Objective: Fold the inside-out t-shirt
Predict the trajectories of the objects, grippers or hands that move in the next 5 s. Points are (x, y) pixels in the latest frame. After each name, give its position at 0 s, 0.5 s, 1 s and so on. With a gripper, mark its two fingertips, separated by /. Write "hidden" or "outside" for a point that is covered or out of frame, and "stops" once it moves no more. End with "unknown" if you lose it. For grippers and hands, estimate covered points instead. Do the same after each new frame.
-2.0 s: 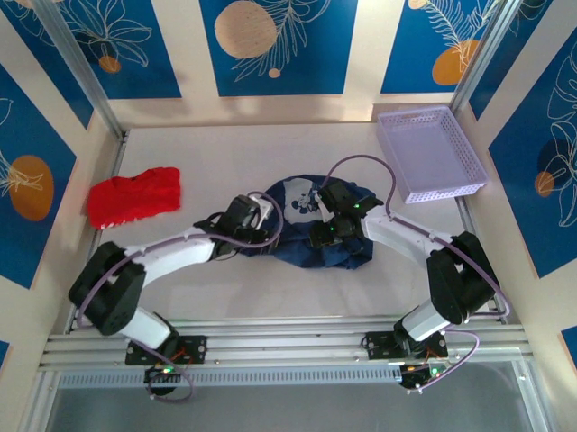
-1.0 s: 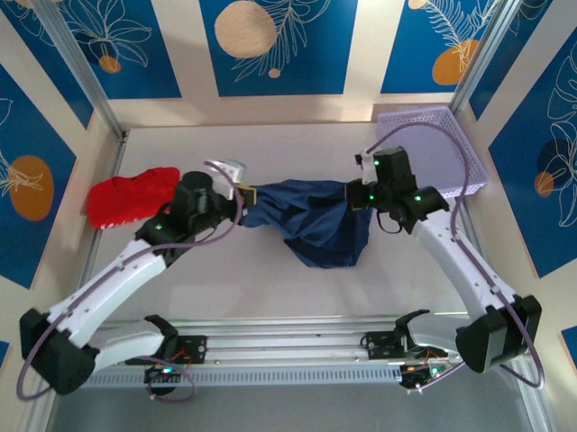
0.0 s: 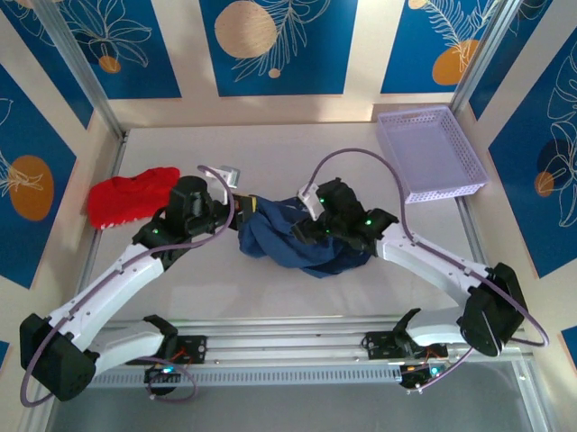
robot's left gripper: (253, 199)/(253, 199) (247, 196)/(247, 196) (228, 200)/(247, 204) (284, 218)/(294, 226) (298, 216)/(306, 222) (305, 213)/(305, 213) (296, 190)/(296, 190) (283, 182)/(283, 182) (282, 182)/(282, 182) (264, 176)/(264, 176) (245, 179)/(245, 179)
robot's right gripper: (297, 226)/(314, 211) (306, 221)/(306, 221) (305, 199)/(305, 199) (308, 197)/(308, 197) (310, 195)/(310, 195) (313, 194)/(313, 194) (311, 178)/(312, 178) (319, 184)/(329, 183) (291, 213)/(300, 210) (305, 204)/(305, 204) (306, 205)/(306, 205)

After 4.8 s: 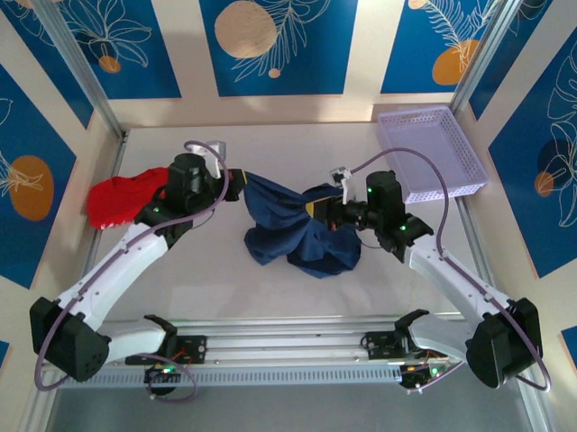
robot's left gripper: (242, 173)/(242, 173) (247, 198)/(257, 198) (269, 210)/(281, 213) (273, 208)/(286, 211) (271, 198)/(271, 198) (267, 184)/(267, 184) (268, 187)/(268, 187) (268, 187)/(268, 187) (268, 188)/(268, 188) (256, 186)/(256, 186) (257, 190)/(260, 190)
robot's right gripper: (309, 206)/(309, 206) (304, 201)/(304, 201) (304, 201)/(304, 201) (304, 203)/(304, 203) (312, 201)/(312, 201) (316, 205)/(317, 205) (303, 216)/(309, 211) (285, 220)/(294, 212) (289, 204)/(290, 204) (304, 196)/(305, 196) (304, 197)/(304, 197)

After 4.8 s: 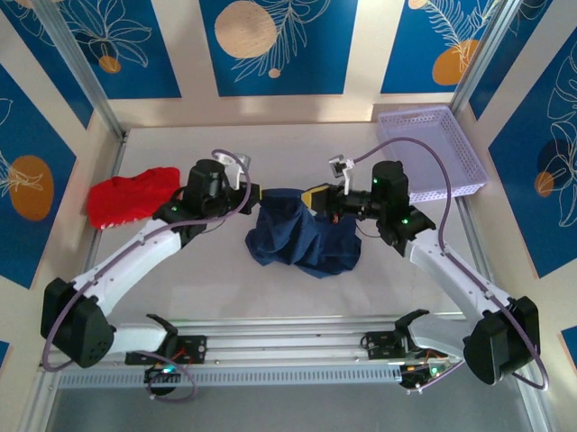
robot's left gripper: (258, 188)/(258, 188) (255, 196)/(264, 199) (270, 214)/(285, 226) (266, 206)/(282, 216) (267, 205)/(268, 206) (257, 192)/(257, 192) (266, 200)/(266, 200) (267, 200)/(267, 200) (267, 200)/(267, 200) (267, 200)/(267, 200) (259, 199)/(259, 199)
robot's right gripper: (304, 196)/(304, 196) (305, 196)/(305, 196) (305, 196)/(305, 196) (305, 196)/(305, 196) (306, 194)/(306, 194) (319, 186)/(319, 186) (313, 201)/(323, 198) (277, 219)/(295, 203) (301, 201)/(313, 194) (316, 192)/(316, 192) (313, 200)/(313, 200)

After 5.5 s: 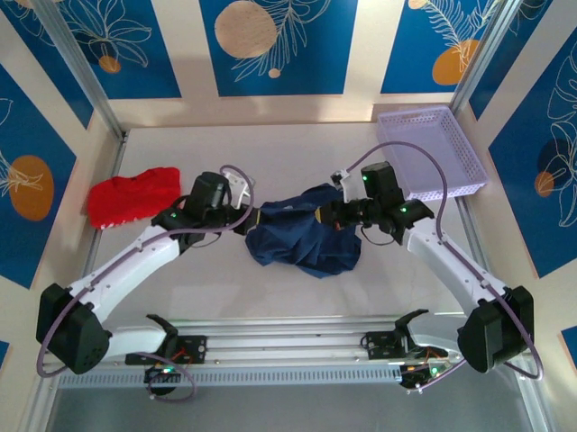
navy blue t-shirt: (307, 232) (307, 233) (307, 234) (307, 235) (307, 235) (286, 206) (264, 196) (262, 226) (264, 224) (278, 217) (309, 218)
robot's left gripper: (257, 213)/(257, 213) (278, 235)/(278, 235) (290, 263)/(298, 274) (243, 216)/(262, 217) (262, 216)/(273, 215) (269, 164)/(269, 164) (276, 191)/(276, 191) (241, 229)/(259, 233) (226, 232)/(242, 231) (247, 202)/(247, 202) (247, 184)/(247, 184)
robot's right gripper: (318, 214)/(318, 214) (320, 229)/(321, 229) (332, 243)/(344, 244) (318, 198)/(332, 201) (311, 202)/(314, 203) (326, 150)/(327, 150) (331, 169)/(334, 169) (295, 196)/(307, 196) (269, 200)/(276, 199) (315, 173)/(316, 173) (340, 227)/(348, 227)

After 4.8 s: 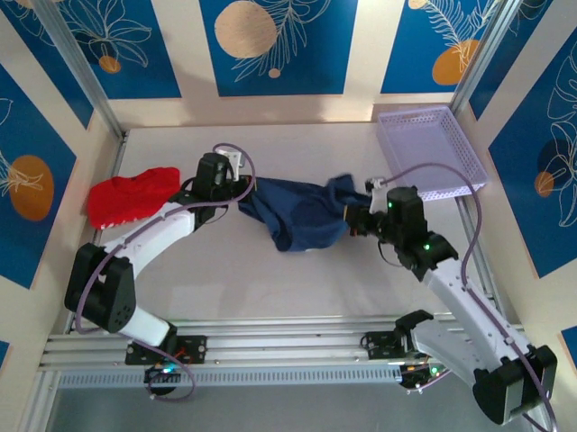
navy blue t-shirt: (305, 211) (316, 229) (311, 229) (312, 229) (304, 229) (303, 234) (304, 241) (305, 245) stops
robot's left gripper: (252, 182)/(252, 182) (243, 198)/(243, 198) (230, 195)/(230, 195) (233, 194)/(233, 194) (234, 192)/(234, 192) (225, 178)/(225, 178) (271, 210)/(271, 210) (275, 206)/(275, 206) (251, 196)/(255, 197) (268, 214)/(279, 221) (291, 226)/(297, 231)
robot's right gripper: (346, 208)/(347, 208) (334, 223)/(346, 223) (323, 240)/(339, 239) (286, 259)/(301, 247) (305, 231)/(305, 231) (341, 199)/(341, 199) (337, 224)/(349, 223) (296, 228)/(315, 213) (303, 214)/(303, 214) (306, 209)/(306, 209) (307, 209)/(307, 209)

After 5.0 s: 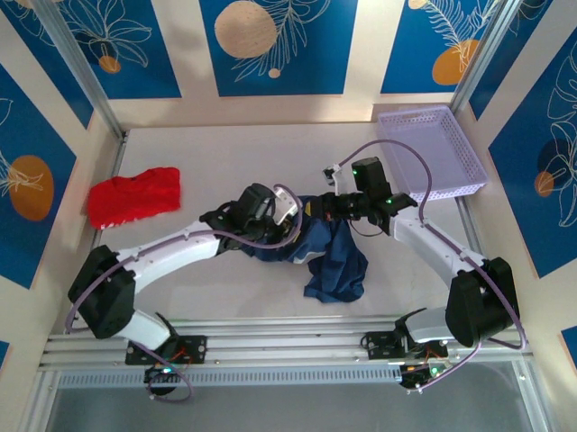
robot's left gripper: (291, 226)/(297, 232) (292, 223)/(292, 223) (291, 207)/(291, 207) (289, 205)/(289, 205) (289, 205)/(289, 205) (287, 204)/(287, 204) (267, 196)/(267, 196) (265, 201)/(269, 203) (291, 216)/(301, 227) (308, 220)/(308, 220) (287, 208)/(287, 208)
robot's right gripper: (307, 209)/(307, 209) (308, 208)/(309, 208) (315, 194)/(321, 194) (315, 213)/(324, 210) (296, 218)/(303, 215) (299, 216)/(299, 216) (317, 207)/(317, 207) (316, 195)/(316, 194) (317, 194)/(317, 194) (321, 192)/(321, 192) (323, 196)/(324, 196)

